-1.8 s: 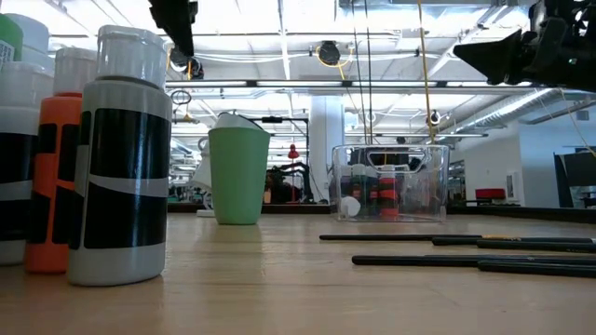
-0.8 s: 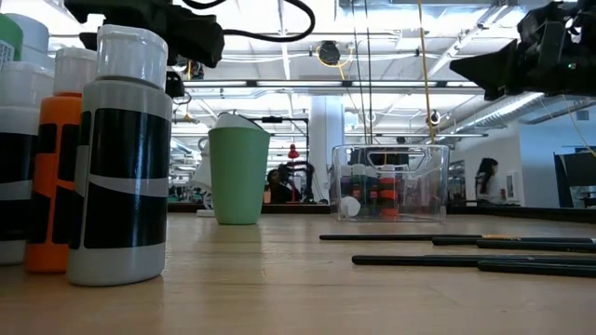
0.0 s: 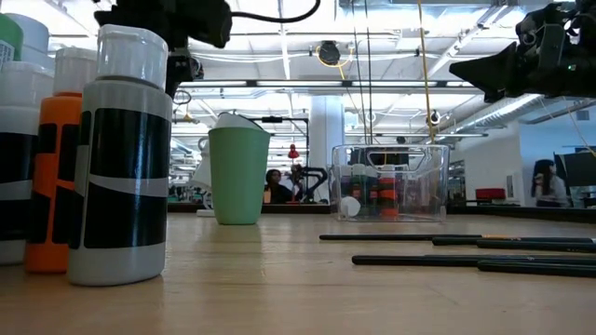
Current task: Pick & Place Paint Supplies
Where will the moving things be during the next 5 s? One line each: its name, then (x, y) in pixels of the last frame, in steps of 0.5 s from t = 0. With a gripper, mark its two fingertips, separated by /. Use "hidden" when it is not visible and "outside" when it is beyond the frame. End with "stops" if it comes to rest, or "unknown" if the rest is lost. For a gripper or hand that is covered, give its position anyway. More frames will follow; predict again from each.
brown paint bottle: hidden hidden hidden hidden hidden hidden hidden (238, 60) (323, 59) (364, 125) (368, 171)
robot's left gripper: (155, 126)/(133, 106) (150, 130)/(126, 113) (146, 146)/(119, 132) (149, 153)/(122, 143) (153, 154)/(126, 146) (162, 152)/(141, 148) (149, 150)/(137, 147) (213, 58)/(204, 51) (319, 9)/(322, 4) (358, 124)/(360, 123) (357, 153)/(360, 154)

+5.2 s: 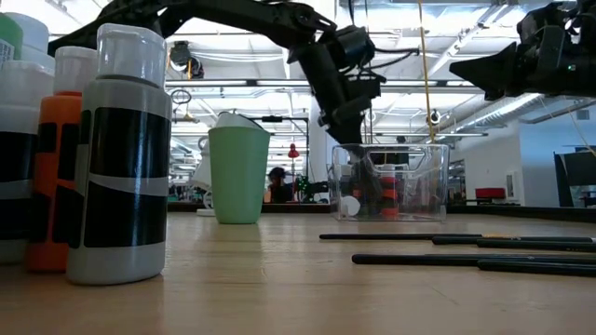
brown paint bottle: (367, 181) (364, 188) (363, 188) (358, 187) (352, 187) (345, 186) (346, 185) (344, 186) (342, 187) (338, 188) (334, 189)
clear plastic bin: (390, 182) (390, 182) (390, 182) (388, 182) (385, 182) (381, 182) (380, 182) (379, 182) (378, 182) (372, 183) (367, 183)
white paint bottle: (349, 207) (352, 207) (353, 207) (349, 206) (345, 206) (340, 206) (339, 206) (338, 206) (337, 206) (334, 206) (330, 206)
robot's left gripper: (357, 156)/(359, 157) (355, 170)/(358, 172) (355, 169)/(358, 171) (370, 162)/(372, 166) (335, 170)/(334, 175) (337, 155)/(336, 160) (342, 160)/(340, 165) (332, 162)/(329, 167) (336, 162)/(332, 167) (329, 168)/(324, 173) (330, 169)/(326, 174)

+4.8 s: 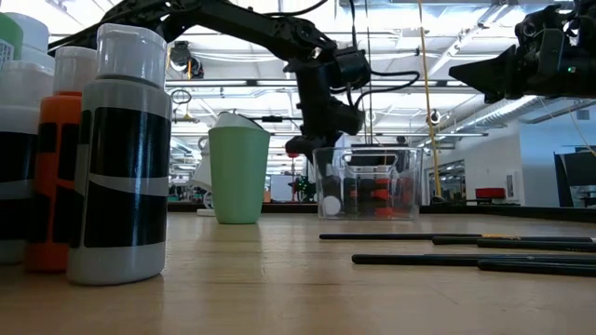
robot's left gripper: (328, 170)/(323, 175) (329, 166)/(323, 174) (336, 158)/(331, 168) (330, 133)/(328, 140) (271, 31)/(271, 31) (202, 82)/(202, 82) (189, 100)/(189, 100) (187, 109)/(187, 109) (187, 112)/(187, 112) stops
robot's right gripper: (450, 77)/(450, 77) (450, 79)/(450, 79) (450, 81)/(450, 81) (450, 82)/(450, 82) (449, 88)/(449, 88) (435, 100)/(435, 100) (341, 117)/(342, 117) (314, 124)/(318, 121) (317, 140)/(318, 139) (315, 154)/(317, 154) (318, 158)/(321, 155)

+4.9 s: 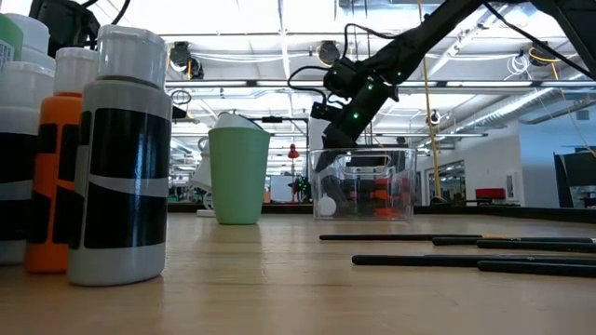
brown paint bottle: (333, 190) (339, 197) (345, 203) (349, 206) (351, 207) (351, 207) (343, 184) (346, 121) (357, 43) (343, 37) (337, 37)
robot's left gripper: (187, 113)/(187, 113) (186, 116)/(186, 116) (185, 118)/(185, 118) (186, 114)/(186, 114) (186, 115)/(186, 115) (185, 120)/(184, 120) (184, 122)/(184, 122) (186, 99)/(186, 99) (202, 43)/(202, 42) (303, 12)/outside (339, 16)/(343, 3)
robot's right gripper: (316, 159)/(319, 157) (319, 158)/(323, 156) (322, 159)/(329, 155) (353, 167)/(358, 164) (363, 187)/(367, 184) (359, 201)/(361, 197) (352, 180)/(353, 178) (339, 114)/(341, 113) (354, 44)/(354, 49) (336, 41)/(333, 45) (334, 46)/(331, 50)

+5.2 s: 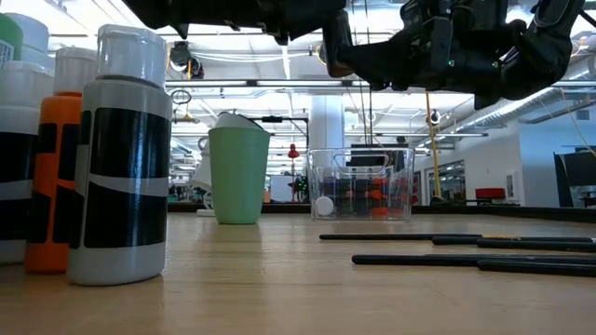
brown paint bottle: (337, 38) (337, 45) (333, 47) (354, 122) (344, 163) (346, 182) (346, 186) (349, 188) (352, 189) (358, 194) (364, 200)
robot's left gripper: (340, 12)/(342, 1) (340, 16)/(341, 11) (332, 30)/(336, 26) (353, 109)/(360, 107) (344, 142)/(351, 141) (349, 157)/(356, 157) (348, 165)/(355, 164) (352, 165)/(363, 162) (349, 136)/(360, 135) (345, 144)/(346, 144) (331, 118)/(331, 118)
robot's right gripper: (334, 47)/(331, 50) (334, 58)/(331, 60) (385, 69)/(383, 74) (415, 80)/(406, 85) (426, 97)/(416, 99) (426, 93)/(416, 97) (427, 94)/(416, 98) (426, 92)/(416, 96) (426, 92)/(416, 96) (426, 91)/(416, 95) (427, 100)/(417, 103)

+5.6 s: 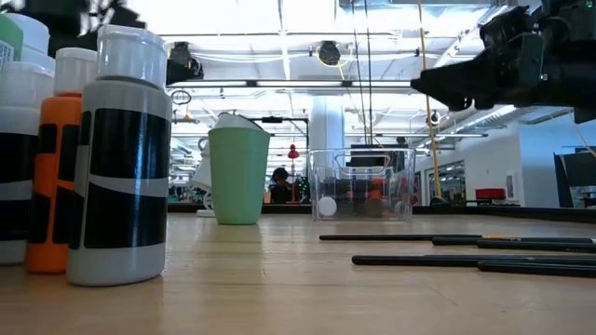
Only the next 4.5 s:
robot's left gripper: (193, 74)/(193, 74) (182, 100)/(182, 100) (183, 95)/(183, 95) (183, 94)/(183, 94) (183, 94)/(183, 94) (183, 99)/(183, 99) (183, 100)/(183, 99) stops
robot's right gripper: (426, 87)/(416, 92) (422, 85)/(414, 87) (422, 94)/(415, 98) (422, 95)/(415, 99) (416, 126)/(413, 128) (427, 72)/(419, 78) (537, 92)/(523, 99) outside outside outside

